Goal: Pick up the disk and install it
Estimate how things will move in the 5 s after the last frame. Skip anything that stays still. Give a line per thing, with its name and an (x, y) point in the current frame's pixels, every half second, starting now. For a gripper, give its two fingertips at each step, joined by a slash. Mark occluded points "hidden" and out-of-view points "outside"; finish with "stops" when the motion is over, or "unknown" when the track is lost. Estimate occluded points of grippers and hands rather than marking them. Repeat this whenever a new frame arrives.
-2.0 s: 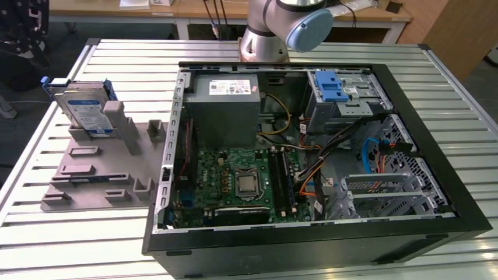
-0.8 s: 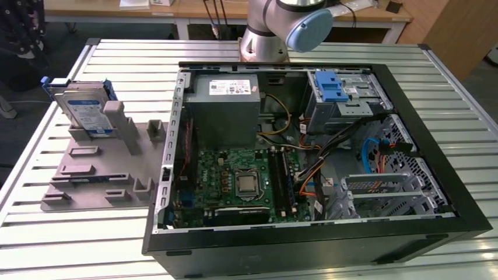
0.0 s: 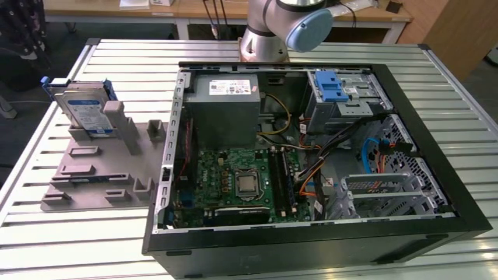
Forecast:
gripper: (47, 71)/(47, 71) (51, 70)/(46, 76) (55, 68)/(45, 81) (58, 70)/(47, 86) (63, 72)/(51, 88) (65, 76)/(54, 92) (67, 79)/(57, 94) (69, 82)/(58, 98) (70, 86)/(60, 101) (72, 89)/(62, 104) (74, 92)/(64, 107)

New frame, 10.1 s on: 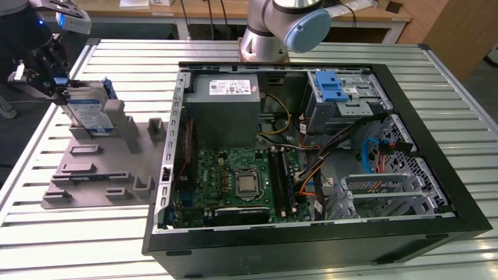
hard disk in blue caddy: (84, 107) (84, 107) (84, 106) (83, 104) (83, 103) (82, 102) (82, 101) (81, 99) (80, 97) stops
gripper: (71, 96)/(66, 106) (72, 95)/(65, 107) (71, 96)/(66, 105) (70, 93)/(64, 103) (68, 91)/(62, 100) (68, 91)/(62, 100) (67, 89)/(61, 99) (66, 87)/(60, 97) (65, 86)/(59, 96) (64, 84)/(58, 94) (62, 82)/(56, 92)

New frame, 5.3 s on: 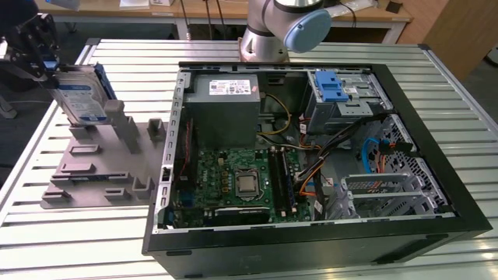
hard disk in blue caddy: (78, 94) (77, 93) (77, 91) (76, 90) (76, 88) (75, 86) (75, 85) (74, 83) (74, 82) stops
gripper: (62, 81)/(56, 91) (61, 80)/(55, 90) (60, 78)/(54, 88) (58, 76)/(52, 86) (57, 74)/(51, 84) (56, 72)/(50, 82) (56, 71)/(49, 81) (55, 70)/(49, 79) (54, 68)/(48, 78) stops

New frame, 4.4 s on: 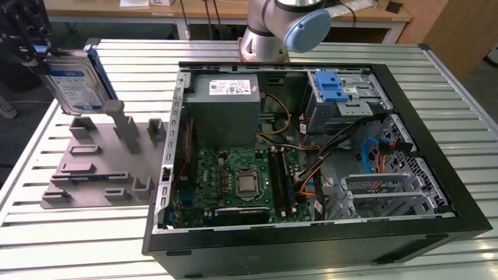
hard disk in blue caddy: (74, 81) (73, 80) (73, 78) (72, 77) (71, 76) (71, 74) (70, 72) (70, 71) (69, 69) (69, 67) (68, 65)
gripper: (53, 67)/(47, 77) (53, 66)/(46, 76) (52, 64)/(45, 74) (51, 63)/(45, 72) (50, 61)/(44, 71) (49, 60)/(43, 69) (48, 58)/(42, 68) (47, 56)/(40, 65) (46, 54)/(39, 63) (45, 52)/(38, 62) (43, 50)/(36, 59)

